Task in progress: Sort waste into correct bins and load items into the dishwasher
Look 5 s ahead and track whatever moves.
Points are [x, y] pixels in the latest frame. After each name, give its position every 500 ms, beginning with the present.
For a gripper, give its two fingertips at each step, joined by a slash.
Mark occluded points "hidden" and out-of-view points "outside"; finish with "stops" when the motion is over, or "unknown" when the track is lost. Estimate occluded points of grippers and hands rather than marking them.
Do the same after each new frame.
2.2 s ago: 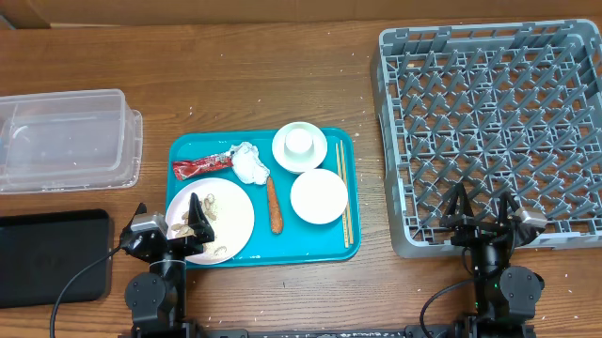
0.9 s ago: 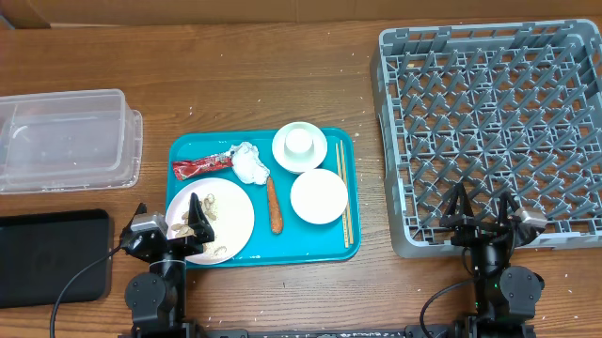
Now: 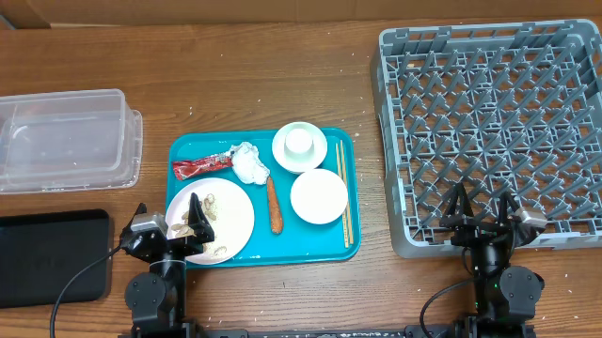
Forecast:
robot's left gripper: [145, 205]/[192, 195] [145, 205]/[192, 194] [140, 200]/[189, 190] [157, 189]/[207, 190] [147, 167]/[198, 164] [190, 143]/[232, 147] [207, 149]/[256, 152] [214, 199]/[257, 181] [231, 216]/[271, 196] [220, 212]/[262, 198] [226, 206]/[260, 196]

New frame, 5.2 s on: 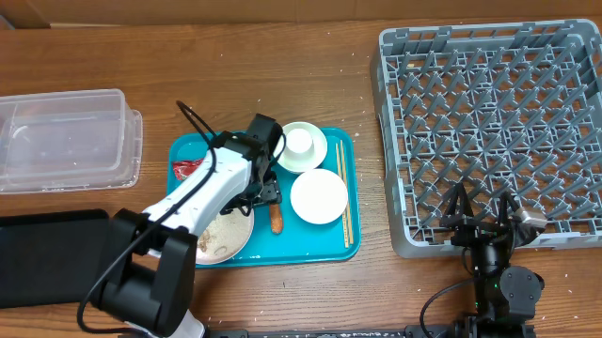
large pale pink plate: [210, 221] [210, 221] [205, 220] [203, 217] [195, 218] [187, 209] [160, 201] [125, 205] [95, 210] [68, 215] [55, 218]
rice and peanut scraps: [205, 224] [205, 224] [201, 224] [198, 221] [190, 222] [183, 215] [157, 211] [123, 216] [93, 222] [67, 231] [53, 237]
pair of wooden chopsticks: [344, 193] [344, 193] [342, 197] [341, 198] [338, 202] stops
robot's left gripper: [231, 206]/[265, 199] [235, 210]/[258, 206] [244, 210]/[245, 210] [243, 207]/[243, 207] [235, 211]/[235, 211] [227, 206]/[227, 206] [209, 198]/[209, 198] [160, 191]/[160, 191] [131, 189]/[131, 189] [102, 185]/[102, 185] [81, 177]/[81, 177]

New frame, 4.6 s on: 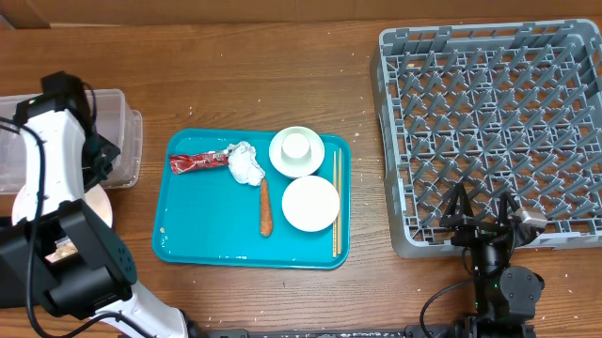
large pale pink plate: [62, 216] [53, 219] [51, 230] [53, 231] [55, 233] [56, 234] [57, 235] [58, 235] [61, 242] [60, 242] [48, 231]
rice and peanut scraps: [61, 233] [51, 238] [42, 251] [43, 253] [44, 255] [45, 257] [45, 257] [45, 258] [45, 262] [44, 262] [41, 258]
robot's left gripper: [95, 184]/[95, 184] [79, 179]/[79, 179] [70, 190]/[71, 189] [69, 191]/[70, 190] [67, 196]/[73, 186] [65, 205]/[79, 181] [74, 210]/[86, 189] [81, 214]/[92, 195] [85, 209]/[89, 203] [79, 203]/[79, 203] [61, 187]/[61, 187]

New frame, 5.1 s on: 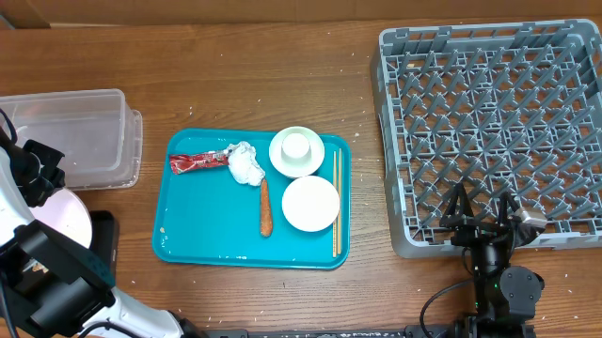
large pale pink plate: [45, 229] [53, 221] [54, 220] [56, 209] [50, 216] [41, 223] [42, 221] [47, 218] [46, 221] [48, 217] [75, 200]
rice and peanut scraps: [40, 257] hidden [71, 256] [74, 255] [74, 259] stops
robot's left gripper: [62, 186]/[62, 186] [61, 186]/[61, 186] [47, 184]/[47, 184] [42, 175]/[42, 175] [29, 183]/[29, 183] [13, 191]/[12, 191] [11, 192]/[11, 192] [15, 190]/[15, 189] [15, 193]/[15, 193] [12, 187]/[12, 187] [82, 161]/[82, 160]

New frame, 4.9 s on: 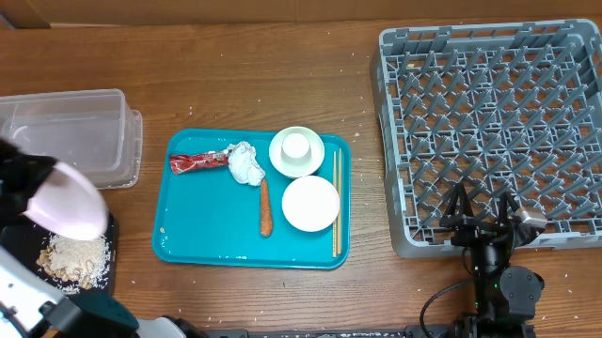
large pale pink plate: [65, 200] [116, 201] [167, 203] [199, 205] [203, 208] stops
robot's left gripper: [57, 162]/[57, 161] [156, 154]/[156, 154] [211, 165]/[212, 165] [248, 193]/[248, 193] [243, 198]/[249, 197] [242, 200]/[252, 198] [248, 193]/[268, 190] [254, 200]/[272, 197] [258, 207]/[274, 204] [266, 210]/[276, 209] [266, 215]/[269, 214]

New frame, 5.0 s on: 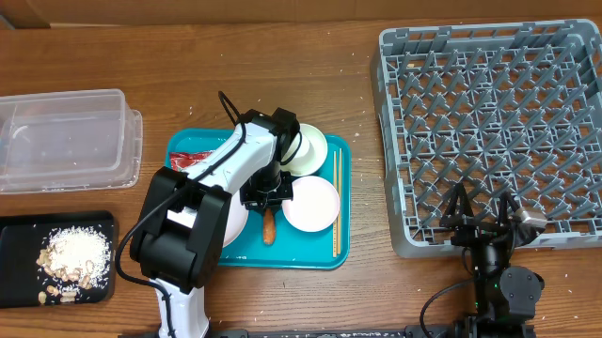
orange carrot: [268, 216] [257, 206] [256, 205] [256, 205] [258, 206] [254, 206] [216, 158] [101, 165] [12, 223] [52, 248] [64, 255]
robot's left gripper: [266, 215]/[269, 214] [262, 198]/[263, 198] [247, 190]/[261, 189] [251, 199]/[264, 199] [250, 207]/[262, 207] [254, 208]/[257, 208] [210, 155]/[214, 154] [98, 165]/[101, 162] [1, 225]/[2, 221] [48, 256]/[49, 253] [60, 262]/[61, 256]

